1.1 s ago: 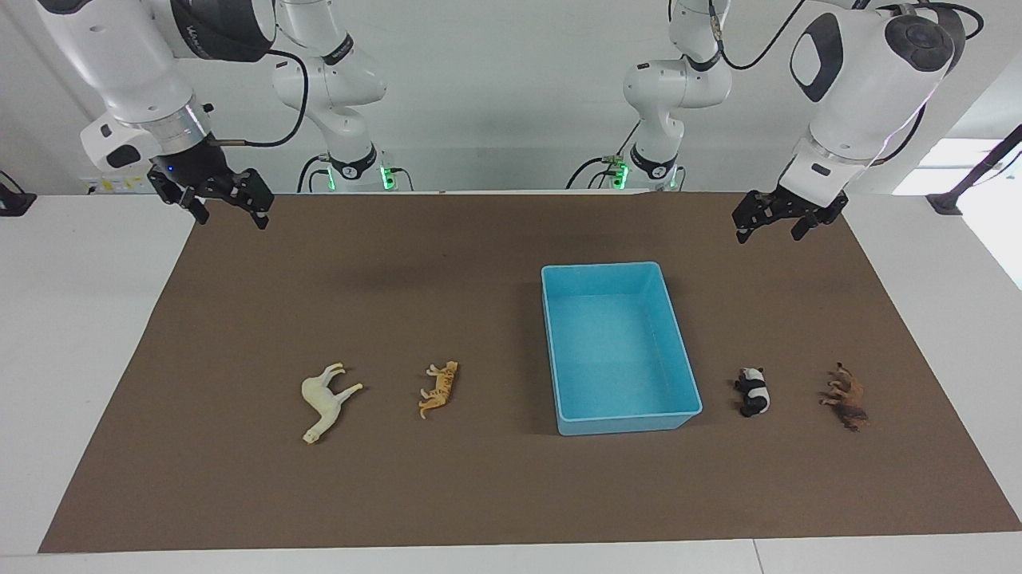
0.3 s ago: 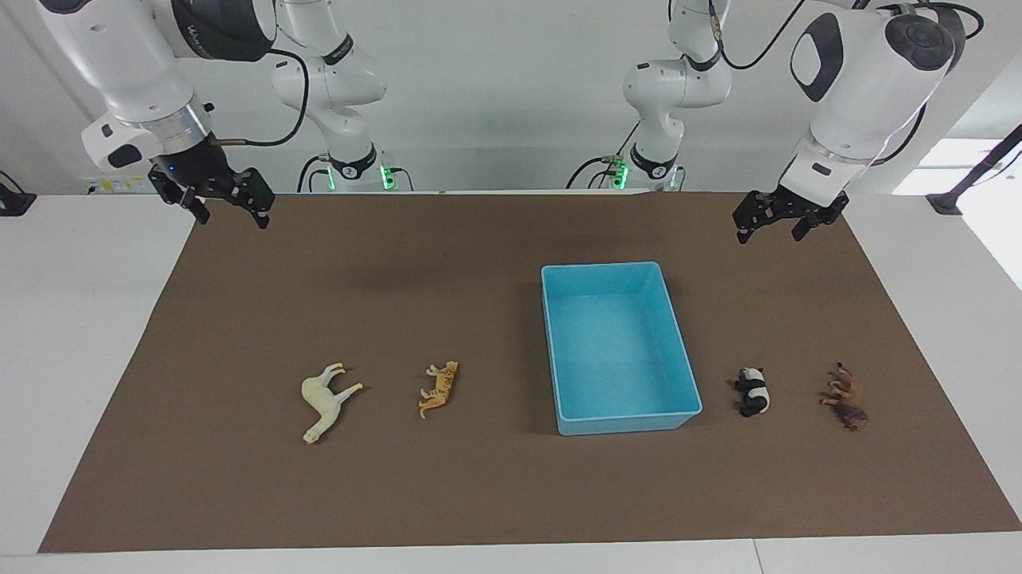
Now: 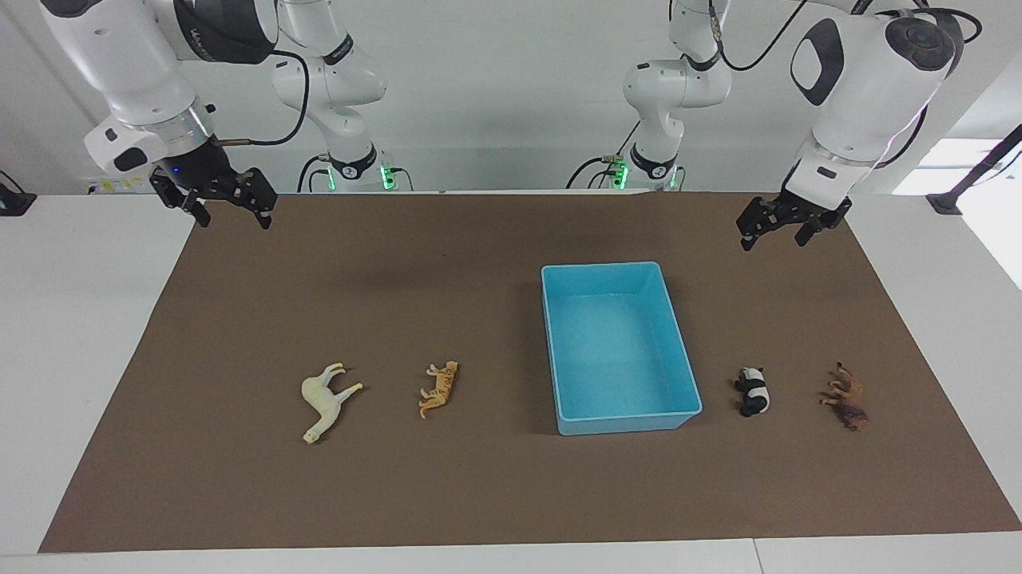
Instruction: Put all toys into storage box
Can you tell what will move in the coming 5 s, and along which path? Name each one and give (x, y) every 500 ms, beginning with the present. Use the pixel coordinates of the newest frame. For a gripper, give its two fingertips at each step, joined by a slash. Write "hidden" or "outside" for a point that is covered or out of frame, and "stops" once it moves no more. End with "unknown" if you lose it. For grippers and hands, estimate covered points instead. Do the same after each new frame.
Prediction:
cream toy horse: (326, 400) (326, 400) (326, 400) (326, 400) (326, 400) (326, 400) (318, 401) (342, 351) (524, 287) (595, 330) (594, 366)
toy panda: (752, 391) (752, 391) (752, 391) (754, 392) (754, 385) (745, 362) (627, 335) (594, 328) stops
robot's left gripper: (753, 264)/(802, 259) (759, 351)/(804, 345) (744, 397)/(786, 391) (743, 399)/(776, 394) (753, 395)/(771, 392) (712, 356)/(729, 349) (608, 334)/(634, 324) (727, 339)/(771, 326) (835, 377)/(882, 368) (844, 418)/(888, 408) (846, 421)/(878, 413)
robot's right gripper: (210, 237)/(268, 235) (257, 335)/(311, 322) (280, 393)/(330, 376) (299, 407)/(347, 389) (289, 405)/(336, 386) (297, 410)/(339, 392) (309, 403)/(331, 394) (330, 347)/(354, 341) (510, 284)/(533, 280) (583, 332)/(602, 326) (560, 328)/(605, 320)

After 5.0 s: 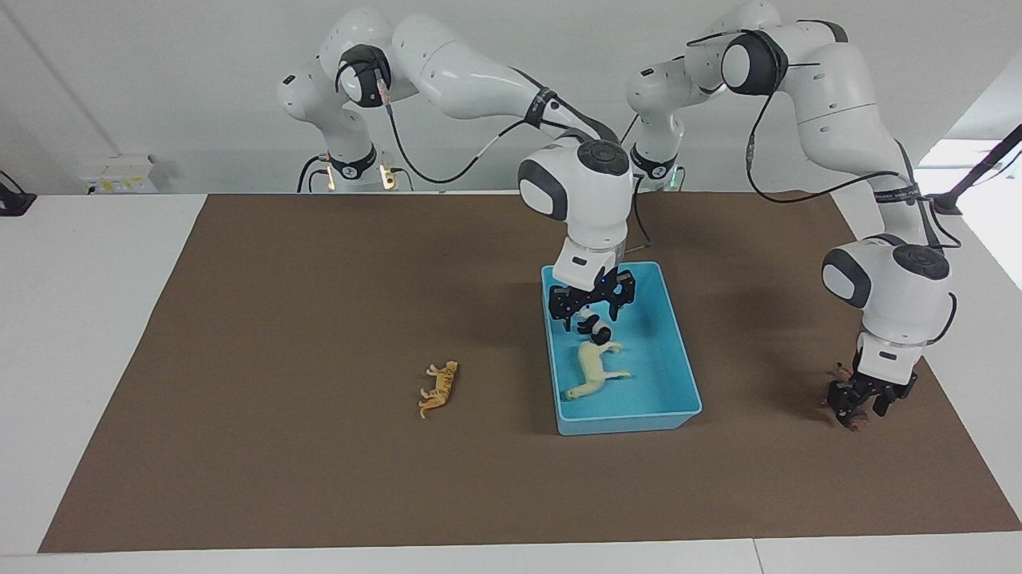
orange toy tiger: (439, 387) (439, 387) (439, 387) (439, 388) (436, 389) (441, 394) (474, 363) (530, 338) (619, 334) (628, 322) (628, 322)
brown toy lion: (845, 397) (840, 393) (775, 339) (707, 318) (643, 362) stops
robot's left gripper: (846, 421)/(877, 413) (845, 418)/(863, 414) (775, 369)/(792, 359) (643, 350)/(659, 338) (685, 314)/(720, 290) (723, 237)/(769, 224) (719, 227)/(767, 220) (722, 229)/(770, 223) stops
robot's right gripper: (554, 328)/(600, 320) (461, 345)/(513, 348) (422, 378)/(469, 390) (424, 396)/(466, 410) (428, 388)/(468, 402) (442, 395)/(457, 400) (466, 360)/(482, 364) (605, 308)/(623, 306) (583, 309)/(625, 312) (398, 270)/(462, 266) (240, 296)/(303, 298)

